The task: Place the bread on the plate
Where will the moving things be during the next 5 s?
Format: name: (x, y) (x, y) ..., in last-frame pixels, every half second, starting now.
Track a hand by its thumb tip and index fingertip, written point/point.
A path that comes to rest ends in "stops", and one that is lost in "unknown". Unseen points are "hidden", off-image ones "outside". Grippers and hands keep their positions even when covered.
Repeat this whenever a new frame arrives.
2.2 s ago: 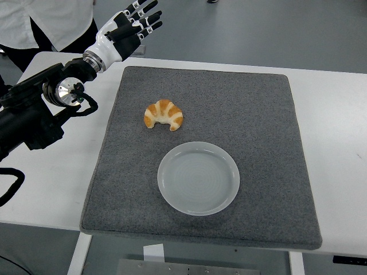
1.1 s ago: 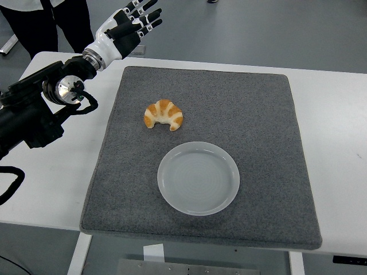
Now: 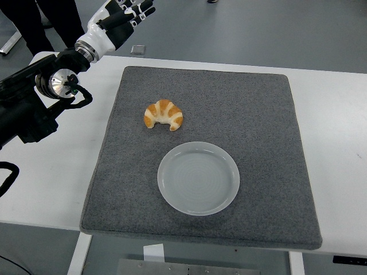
golden croissant: (163, 115) (163, 115) (163, 115) (163, 115) (163, 115) (163, 115) (163, 115) (163, 115) (163, 115) (166, 109) (164, 99)
black and white robot hand: (153, 1)/(137, 0) outside (188, 53)/(202, 0) (170, 88)/(186, 43) (163, 108)/(176, 68) (164, 119)/(177, 79) (167, 128)/(181, 88) (169, 127)/(181, 89) (170, 125)/(182, 91) (172, 119)/(181, 98) (170, 107)/(178, 91)

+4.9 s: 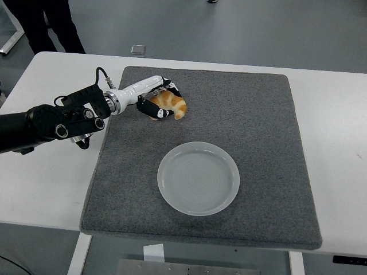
golden croissant: (167, 105) (153, 66) (141, 7) (230, 9) (264, 69) (232, 122) (212, 161) (199, 170) (197, 174) stops
black and white robot hand: (173, 113)/(181, 97) (159, 74)/(168, 58) (147, 16)/(157, 0) (234, 22)/(253, 0) (265, 84)/(291, 68) (233, 134)/(256, 123) (214, 170)/(235, 161) (201, 179)/(220, 170) (199, 183)/(217, 173) stops

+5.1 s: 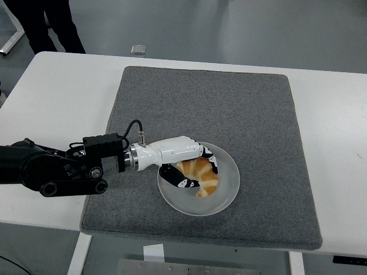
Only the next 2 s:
black and white robot hand: (199, 184)/(216, 174) (201, 183)/(220, 169) (199, 184)/(230, 153) (208, 116)/(227, 69) (184, 40)/(184, 11)

